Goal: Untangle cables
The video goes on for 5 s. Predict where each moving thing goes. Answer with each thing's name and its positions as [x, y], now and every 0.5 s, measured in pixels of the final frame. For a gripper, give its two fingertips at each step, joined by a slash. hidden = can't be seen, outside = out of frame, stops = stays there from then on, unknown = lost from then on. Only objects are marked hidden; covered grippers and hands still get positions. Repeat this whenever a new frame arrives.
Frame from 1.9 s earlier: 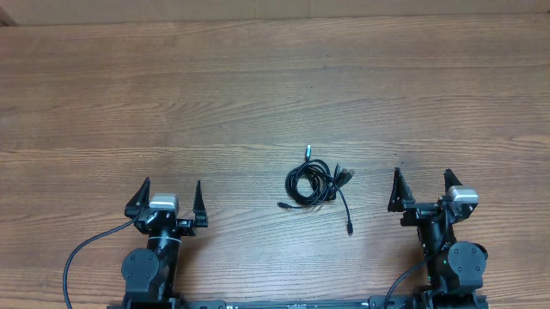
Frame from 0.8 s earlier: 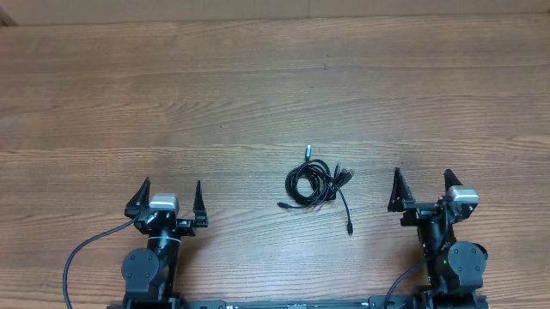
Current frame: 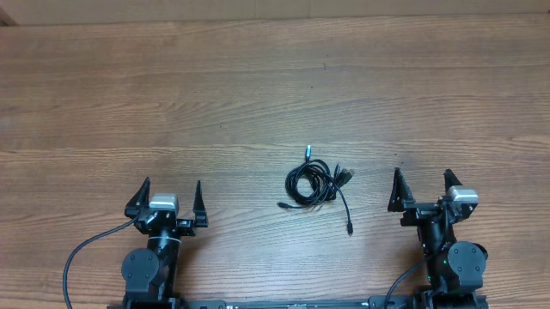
robot's left gripper: [152, 180]/[198, 182] [153, 180]/[199, 183] [154, 180]/[200, 183] [154, 182]/[200, 185] [156, 180]/[201, 184] [163, 173]/[206, 176] [166, 172]/[208, 175] [168, 171]/[209, 174] [170, 173]/[211, 176] [173, 172]/[213, 175] [173, 169]/[213, 172]

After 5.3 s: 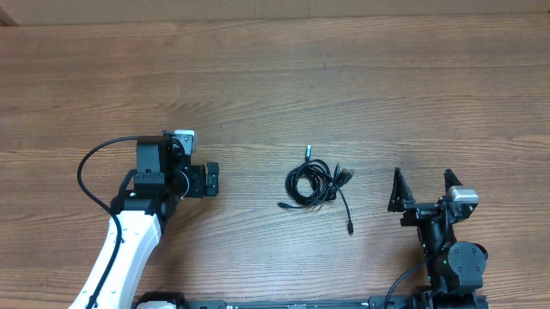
robot's left gripper: [178, 169]/[217, 171] [178, 169]/[217, 170] [178, 168]/[217, 169] [178, 168]/[217, 169] [178, 168]/[217, 169] [196, 169]/[235, 176] [221, 164]/[258, 177] [249, 154]/[282, 172] [276, 160]/[307, 183] [280, 161]/[310, 184] [280, 172]/[298, 187]

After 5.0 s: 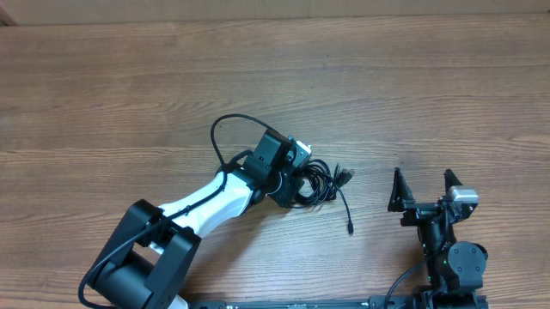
robot's left gripper: [280, 172]/[298, 187] [279, 176]/[293, 188] [285, 182]/[285, 182] [287, 174]/[287, 174] [279, 166]/[291, 182] [273, 164]/[296, 195] [278, 169]/[300, 200] [274, 176]/[297, 207] [263, 174]/[291, 199] [238, 161]/[271, 175] [231, 161]/[266, 170]
robot's right gripper: [398, 172]/[443, 171] [398, 172]/[443, 171] [398, 172]/[443, 171] [398, 172]/[443, 171] [398, 172]/[443, 171] [398, 172]/[443, 171] [398, 172]/[443, 171] [376, 182]/[411, 173] [377, 188]/[412, 183] [359, 173]/[390, 173] [331, 173]/[349, 178]

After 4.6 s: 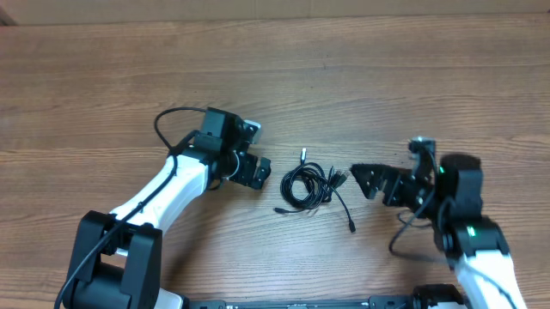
black cable bundle: [311, 187] [311, 187] [311, 187] [311, 187] [310, 187] [307, 187] [295, 188] [288, 191] [286, 192] [283, 188] [277, 190]
robot's left gripper: [234, 161]/[268, 172] [231, 161]/[266, 170] [231, 161]/[266, 170] [231, 161]/[266, 170] [231, 161]/[266, 170] [231, 161]/[266, 170] [231, 161]/[266, 170] [243, 162]/[273, 175] [246, 160]/[271, 186] [237, 164]/[265, 194] [245, 170]/[269, 203]
robot's right gripper: [351, 170]/[380, 172] [330, 175]/[347, 181] [318, 181]/[338, 185] [311, 188]/[337, 187] [314, 186]/[335, 185] [315, 192]/[316, 192] [299, 190]/[299, 190] [299, 189]/[299, 189] [297, 191]/[297, 191] [296, 185]/[296, 184] [286, 185]/[286, 185]

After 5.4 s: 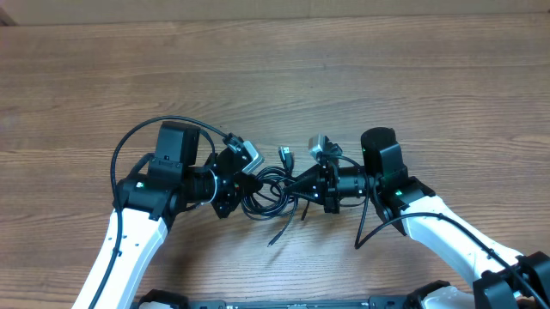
black cable bundle: [272, 191] [271, 188] [269, 185] [268, 182] [269, 179] [277, 180] [281, 182] [283, 182] [282, 183] [279, 186] [271, 193]
robot's left gripper: [259, 185]/[260, 186] [260, 184]/[261, 185] [253, 180]/[254, 181] [252, 177]/[253, 178] [254, 174]/[254, 175] [262, 173]/[263, 174] [266, 175]/[267, 176] [270, 176]/[271, 177] [268, 176]/[269, 177] [259, 181]/[260, 182] [256, 182]/[257, 183]
robot's right gripper: [286, 188]/[286, 188] [285, 195]/[289, 176] [302, 167]/[317, 145] [310, 153]/[319, 137] [310, 155]/[316, 143] [301, 170]/[305, 155] [301, 170]/[304, 155] [298, 167]/[298, 167] [298, 166]/[298, 166] stops

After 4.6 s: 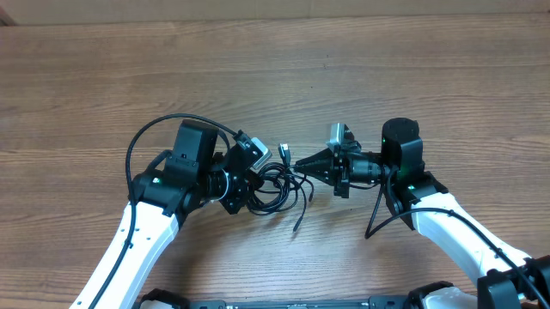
black cable bundle: [278, 187] [269, 194] [267, 198] [282, 193] [292, 187] [294, 184] [293, 183] [294, 191] [295, 198] stops
robot's left gripper: [258, 182]/[259, 183] [255, 184]/[256, 185] [251, 195]/[252, 196] [271, 182]/[272, 183] [279, 183]/[280, 184] [280, 178]/[281, 179] [277, 177]/[277, 177] [274, 185]/[275, 186] [279, 192]/[279, 193] stops
robot's right gripper: [297, 165]/[297, 165] [296, 160]/[296, 160] [297, 153]/[297, 153] [305, 172]/[310, 153] [306, 173]/[309, 158] [308, 166]/[308, 166] [306, 165]/[306, 165] [305, 160]/[305, 160] [305, 163]/[305, 152] [316, 176]/[318, 142] [316, 181]/[318, 149]

